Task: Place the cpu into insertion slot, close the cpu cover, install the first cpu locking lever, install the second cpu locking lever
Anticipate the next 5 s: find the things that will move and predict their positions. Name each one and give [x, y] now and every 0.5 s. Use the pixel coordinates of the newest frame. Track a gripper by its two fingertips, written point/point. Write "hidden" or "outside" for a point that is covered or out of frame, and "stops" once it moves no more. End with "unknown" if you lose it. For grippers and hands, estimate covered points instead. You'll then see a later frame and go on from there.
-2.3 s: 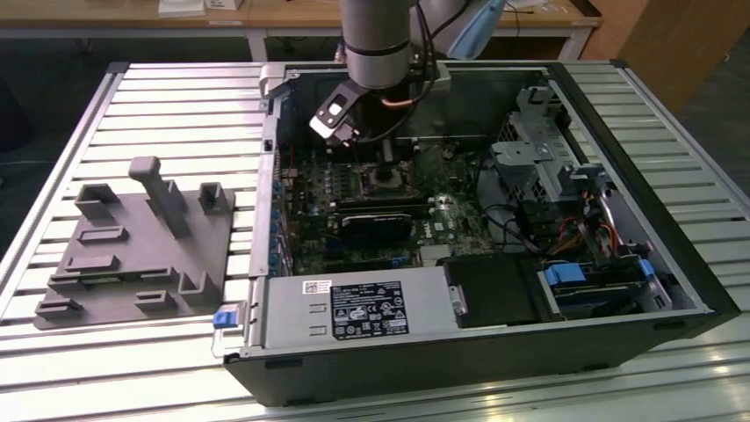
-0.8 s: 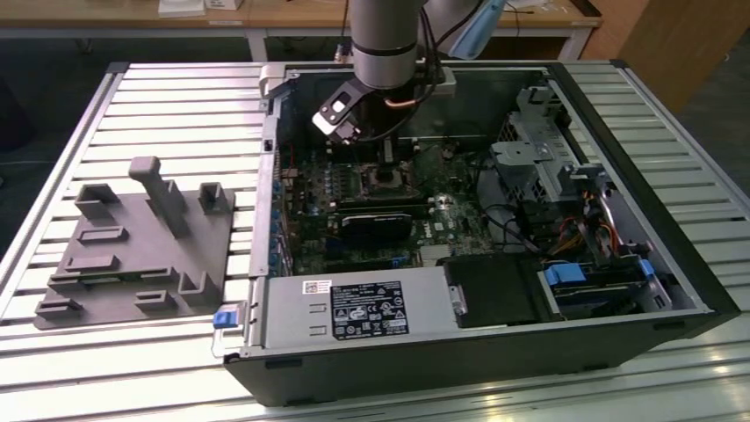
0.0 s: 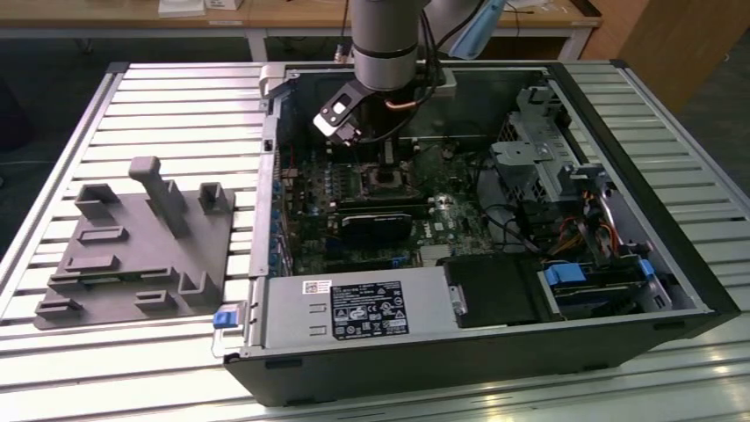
gripper: [386, 184]/[386, 184] [386, 184]/[386, 184] [386, 184]/[386, 184] [386, 184]/[386, 184] [386, 182]/[386, 182] [387, 179]/[387, 178] [387, 173]/[387, 173] [388, 168]/[388, 167] stops

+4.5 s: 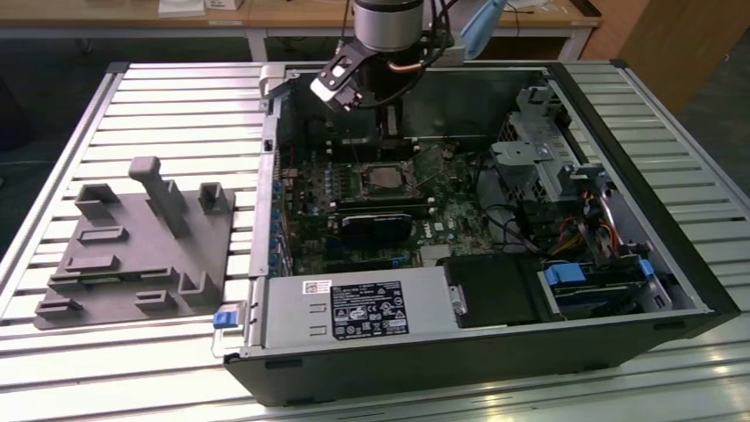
gripper: [389, 163]/[389, 163] [389, 163]/[389, 162] [389, 162]/[389, 162] [389, 160]/[389, 160] [389, 158]/[389, 158] [390, 158]/[390, 158] [394, 158]/[394, 158] [402, 158]/[402, 157] [411, 157]/[411, 157] [420, 157]/[420, 156] [430, 156]/[430, 156]

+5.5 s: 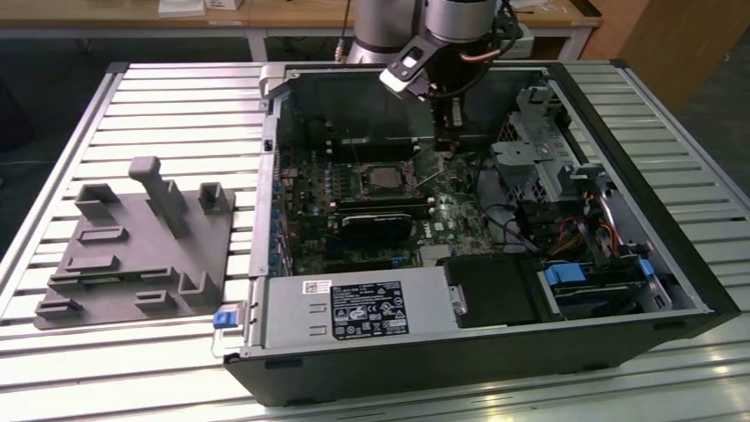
gripper: [440, 156]/[440, 155] [448, 155]/[448, 155] [454, 155]/[453, 155] [454, 158]/[454, 158] [454, 161]/[454, 161] [452, 165]/[452, 164] [450, 168]/[450, 167] [450, 168]/[450, 168] [449, 168]/[449, 168] [442, 169]/[442, 169] [434, 169]/[434, 169]

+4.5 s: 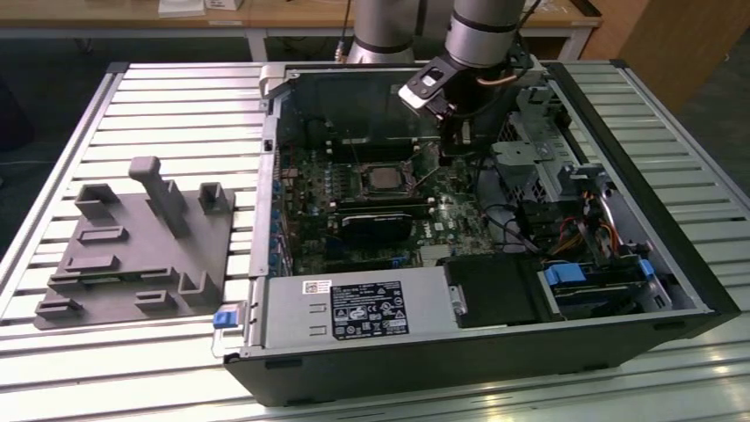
metal CPU cover frame: [424, 164] [421, 162] [418, 161] [416, 161] [411, 161] [406, 161] [402, 161] [399, 162] [396, 165] [393, 168] [390, 171]
gripper: [442, 169]/[442, 169] [434, 169]/[434, 169] [431, 169]/[431, 169] [426, 169]/[426, 169] [419, 170]/[419, 170] [413, 170]/[413, 170] [409, 171]/[409, 170] [407, 171]/[407, 171] [405, 172]/[405, 172] stops

